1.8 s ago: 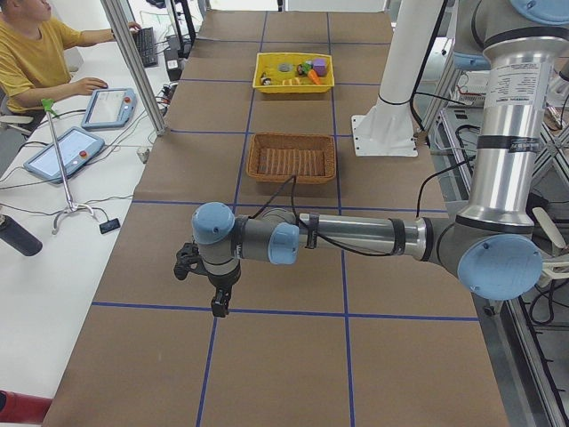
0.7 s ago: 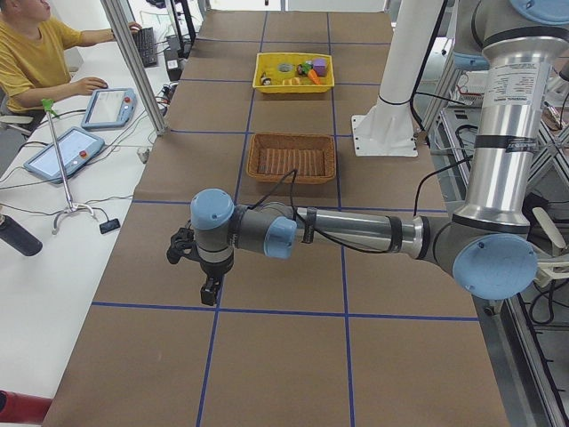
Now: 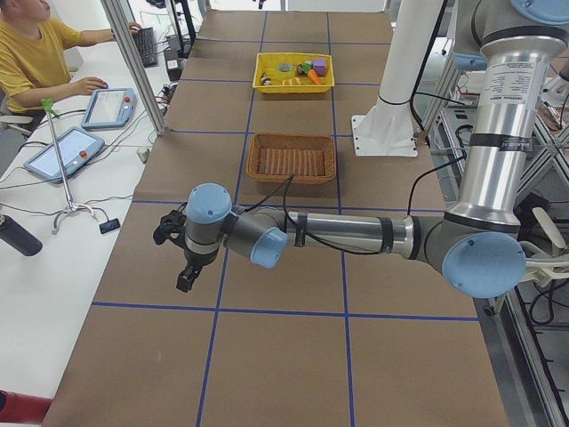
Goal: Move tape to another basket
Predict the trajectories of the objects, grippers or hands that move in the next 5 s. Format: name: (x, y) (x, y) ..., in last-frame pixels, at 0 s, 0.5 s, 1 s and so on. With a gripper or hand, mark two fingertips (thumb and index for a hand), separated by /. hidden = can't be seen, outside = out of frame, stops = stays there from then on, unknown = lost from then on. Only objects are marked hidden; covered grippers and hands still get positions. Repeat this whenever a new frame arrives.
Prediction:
yellow tape roll: (284, 70) (284, 70) (284, 70) (284, 70) (282, 69) (278, 68) (266, 69) (253, 70) (242, 72) (246, 79) (250, 85)
left gripper: (182, 291)/(187, 286) (183, 285)/(188, 280) (184, 281)/(189, 276) (185, 282)/(189, 277) (185, 282)/(189, 277) (187, 274)/(191, 269) (197, 235)/(201, 230) (207, 196)/(210, 191) (217, 157)/(221, 152) (232, 121)/(236, 117) (246, 91)/(250, 87)
right gripper: (260, 10)/(261, 7) (270, 34)/(265, 29) (278, 54)/(269, 48) (284, 66)/(275, 59) (282, 66)/(277, 61) (278, 65)/(275, 62) (266, 66)/(264, 63) (255, 67)/(253, 64) (245, 68)/(243, 65) (248, 72)/(246, 69) (252, 75)/(249, 72)

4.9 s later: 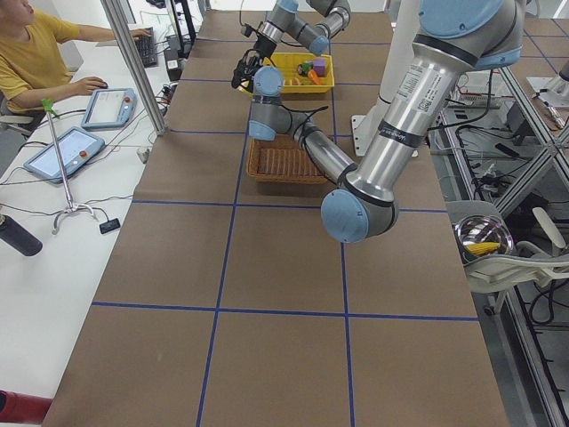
yellow tape roll: (250, 85) (253, 83) (257, 81) (259, 80) (259, 80) hidden hidden (265, 116) (269, 129) (273, 145) (273, 153)
left gripper: (245, 91)/(250, 87) (249, 90)/(254, 87) (253, 90)/(258, 86) (256, 89)/(260, 87) (257, 90)/(260, 88) (257, 93)/(260, 91) (258, 97)/(261, 95) (264, 113)/(267, 111) (270, 132)/(272, 130) (269, 149)/(272, 147) (252, 162)/(255, 159)
right gripper: (251, 76)/(248, 72) (256, 75)/(253, 71) (262, 73)/(259, 69) (265, 73)/(261, 68) (265, 73)/(260, 67) (262, 69)/(258, 64) (259, 63)/(255, 59) (249, 35)/(245, 28) (250, 21)/(247, 15) (256, 14)/(254, 11) (257, 15)/(255, 11)
hand on the left: (98, 82)/(108, 85) (92, 75)/(102, 76) (86, 68)/(97, 68) (56, 44)/(65, 38) (21, 14)/(26, 1) (25, 15)/(32, 1) (28, 16)/(37, 1) (25, 16)/(30, 2) (32, 18)/(38, 7) (38, 19)/(44, 11) (26, 17)/(31, 8)
hand on the right: (139, 38)/(150, 35) (121, 33)/(132, 31) (104, 28)/(113, 28) (72, 19)/(74, 15) (41, 11)/(35, 1) (44, 12)/(39, 1) (48, 13)/(43, 1) (47, 13)/(42, 2) (53, 16)/(50, 6) (58, 17)/(56, 9) (51, 14)/(47, 5)

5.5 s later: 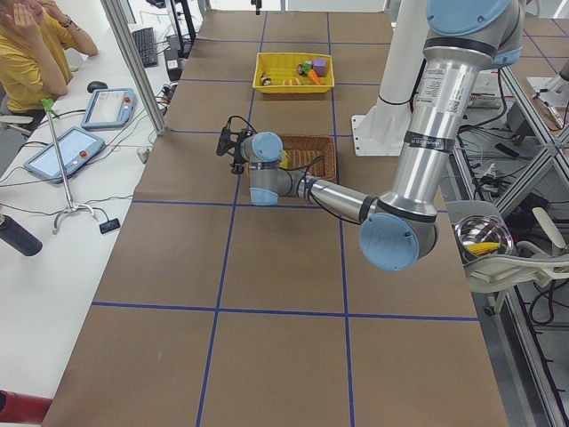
left gripper: (235, 174)/(239, 170) (216, 223)/(221, 219) (198, 272)/(202, 268) (209, 300)/(213, 295) (230, 320)/(233, 315) (248, 335)/(249, 329) (250, 331)/(251, 325) stops
hand on the left: (14, 14)/(19, 4) (19, 16)/(24, 5) (24, 17)/(30, 6) (29, 19)/(36, 9) (35, 20)/(43, 12) (39, 22)/(48, 15) (38, 23)/(46, 17) (37, 24)/(45, 18) (43, 26)/(50, 20) (50, 27)/(56, 22) (57, 31)/(62, 27)
hand on the right: (44, 11)/(37, 2) (45, 13)/(37, 3) (46, 15)/(37, 5) (48, 15)/(39, 6) (50, 16)/(43, 7) (53, 19)/(48, 11) (62, 30)/(58, 25) (71, 41)/(67, 39) (79, 50)/(78, 51) (87, 59)/(88, 63) (93, 67)/(97, 73)

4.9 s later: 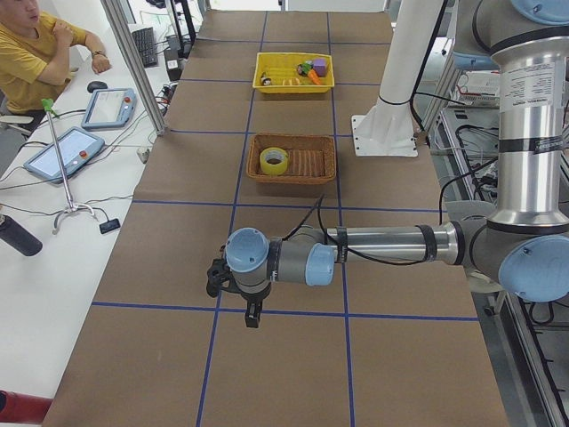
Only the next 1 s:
hand on the left: (55, 28)/(60, 23) (65, 46)/(70, 47) (76, 64)/(80, 71)

